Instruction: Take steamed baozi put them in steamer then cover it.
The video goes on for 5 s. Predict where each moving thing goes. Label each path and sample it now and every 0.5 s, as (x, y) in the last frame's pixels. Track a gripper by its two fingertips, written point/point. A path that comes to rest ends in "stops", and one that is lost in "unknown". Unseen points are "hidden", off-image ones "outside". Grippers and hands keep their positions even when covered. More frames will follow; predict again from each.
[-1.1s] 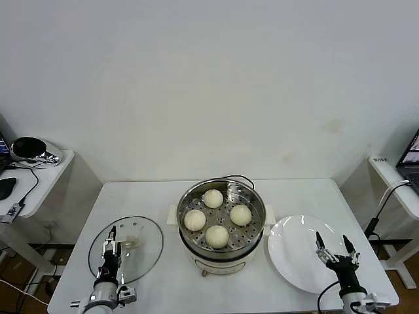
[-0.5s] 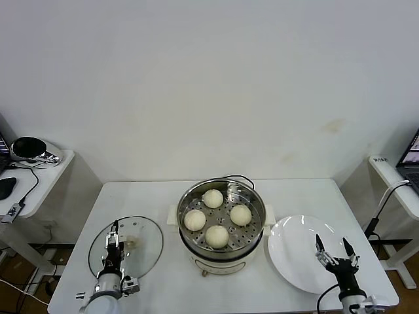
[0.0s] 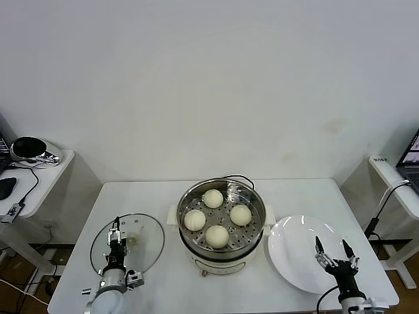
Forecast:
glass lid with white handle: (128, 246) (125, 245) (123, 244) (115, 237) (117, 222) (147, 207) (196, 200) (222, 209) (225, 212) (222, 214) (222, 215)
robot's left gripper: (117, 204)/(124, 219) (118, 206)/(122, 215) (119, 211)/(120, 212) (112, 207)/(112, 209) (93, 182)/(95, 183) (128, 170)/(129, 171) (185, 162)/(185, 163) (220, 169)/(221, 171) (224, 172)/(224, 174) (220, 174)/(220, 176) (220, 178)/(220, 179)
robot's right gripper: (346, 231)/(320, 226) (346, 231)/(320, 227) (345, 231)/(319, 227) (345, 228)/(319, 224) (346, 230)/(320, 226) (350, 235)/(323, 231) (351, 238)/(324, 233) (350, 239)/(323, 233) (349, 239)/(322, 234) (347, 239)/(320, 234) (345, 239)/(319, 234)

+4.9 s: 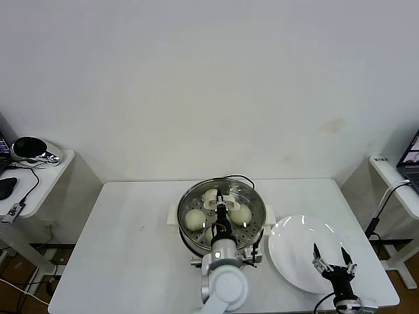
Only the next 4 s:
robot's left gripper: (220, 178)/(220, 179) (219, 178)/(220, 180) (222, 177)/(223, 183) (223, 174)/(226, 193) (213, 171)/(220, 193) (140, 173)/(163, 190) (124, 214)/(153, 223) (117, 236)/(147, 241) (113, 245)/(144, 249)
robot's right gripper: (346, 239)/(319, 234) (345, 240)/(318, 234) (345, 240)/(318, 235) (346, 240)/(319, 235) (344, 239)/(317, 235) (335, 242)/(309, 239) (327, 251)/(300, 249) (323, 256)/(295, 257) (322, 254)/(294, 256)

